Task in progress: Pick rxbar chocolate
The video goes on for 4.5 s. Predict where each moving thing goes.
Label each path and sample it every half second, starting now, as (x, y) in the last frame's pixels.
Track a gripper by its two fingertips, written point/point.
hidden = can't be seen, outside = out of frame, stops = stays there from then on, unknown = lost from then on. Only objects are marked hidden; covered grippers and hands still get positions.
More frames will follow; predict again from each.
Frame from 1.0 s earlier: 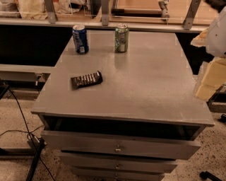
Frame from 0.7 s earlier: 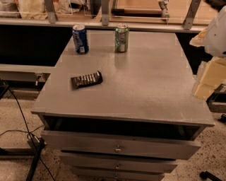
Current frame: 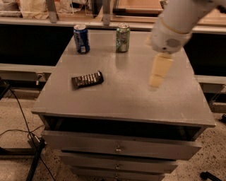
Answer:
black chocolate RXBAR: (87, 80) (87, 80) (87, 80) (87, 80) (87, 80) (87, 80) (87, 82) (87, 82) (89, 78) (88, 72)
robot gripper: (153, 89)/(153, 77) (131, 88)/(131, 75) (109, 86)/(110, 72) (93, 86)/(94, 72) (91, 91)/(91, 74) (90, 95)/(90, 77) (89, 92)/(89, 80) (88, 88)/(89, 81) (90, 84)/(91, 77) (90, 79)/(90, 72)

